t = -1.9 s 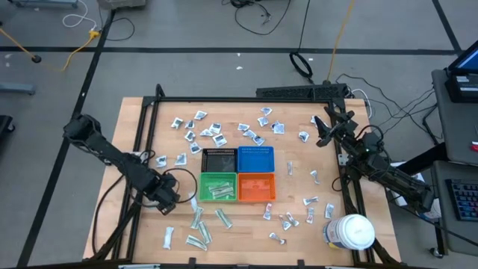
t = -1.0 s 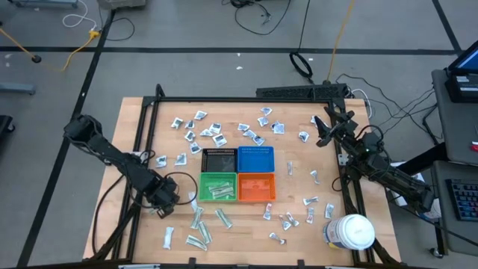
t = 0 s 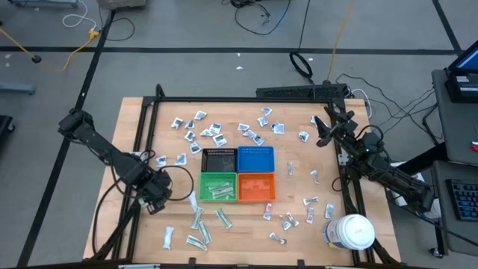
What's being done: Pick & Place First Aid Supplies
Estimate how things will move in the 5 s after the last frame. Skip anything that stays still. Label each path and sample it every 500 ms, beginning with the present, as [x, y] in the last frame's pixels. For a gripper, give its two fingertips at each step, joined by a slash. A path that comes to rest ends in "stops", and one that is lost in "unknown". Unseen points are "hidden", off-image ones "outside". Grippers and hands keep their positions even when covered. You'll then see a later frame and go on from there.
green-printed bandage packet: [146, 197] [174, 195] [202, 193] [213, 188] [217, 185] stops
robot's left gripper: [152, 197]/[152, 197] [174, 193]/[174, 193] [204, 189]/[204, 189] [216, 183]/[216, 183] [218, 182]/[218, 182] [218, 184]/[219, 185] [216, 180]/[220, 189] [213, 174]/[221, 181] [206, 179]/[215, 185] [185, 198]/[194, 203] [164, 219]/[174, 224]

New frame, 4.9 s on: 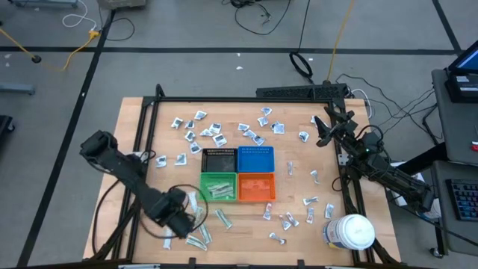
white bandage packet: [168, 238] hidden hidden hidden hidden hidden hidden hidden [213, 179] [215, 181] [217, 184]
robot's left gripper: [167, 214]/[177, 219] [161, 230]/[171, 235] [164, 236]/[173, 241] [166, 239]/[172, 243] [167, 244]/[168, 245] [164, 238]/[165, 238] [169, 229]/[169, 229] [192, 202]/[192, 202] [209, 184]/[209, 184] [210, 183]/[210, 183] [214, 186]/[214, 187]

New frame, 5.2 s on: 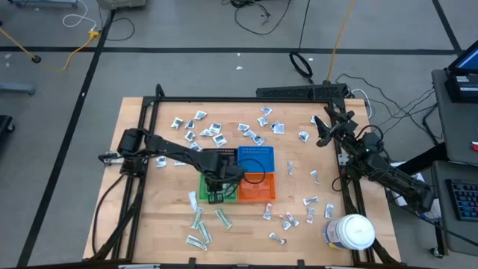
robot's left gripper: [214, 184]/[214, 187] [213, 179]/[216, 187] [210, 176]/[217, 182] [198, 189]/[207, 193] [189, 208]/[198, 212] [192, 215]/[201, 219] [191, 216]/[199, 219] [193, 215]/[198, 217] [196, 218]/[196, 218] [193, 217]/[193, 217] [184, 219]/[184, 219]

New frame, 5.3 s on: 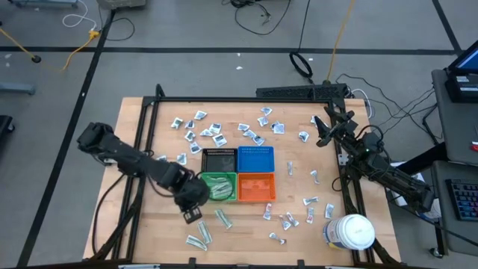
robot's left gripper: [190, 208]/[190, 208] [201, 188]/[201, 188] [214, 184]/[214, 184] [215, 185]/[215, 185] [214, 181]/[215, 190] [217, 179]/[210, 191] [221, 189]/[211, 200] [227, 204]/[217, 215] [228, 213]/[218, 224] [230, 217]/[220, 227] [225, 220]/[222, 222]

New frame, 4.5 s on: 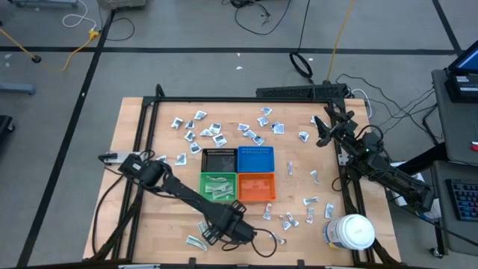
robot's left gripper: [230, 217]/[220, 227] [225, 220]/[222, 222] [221, 214]/[221, 214] [222, 202]/[222, 202] [221, 186]/[221, 186] [223, 184]/[223, 185] [222, 183]/[221, 186] [219, 177]/[223, 188] [213, 177]/[223, 182] [199, 182]/[210, 184] [182, 191]/[194, 191]

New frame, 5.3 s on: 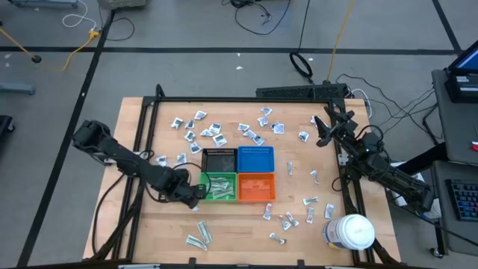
white bandage packet: [193, 200] hidden hidden hidden hidden hidden [213, 187] [217, 188] stops
robot's left gripper: [185, 197]/[196, 196] [187, 200]/[198, 200] [190, 202]/[192, 202] [187, 201]/[187, 201] [182, 196]/[182, 196] [201, 189]/[201, 189] [213, 184]/[213, 184] [216, 182]/[216, 186] [216, 177]/[214, 189] [217, 184]/[208, 192] [209, 203]/[197, 211]

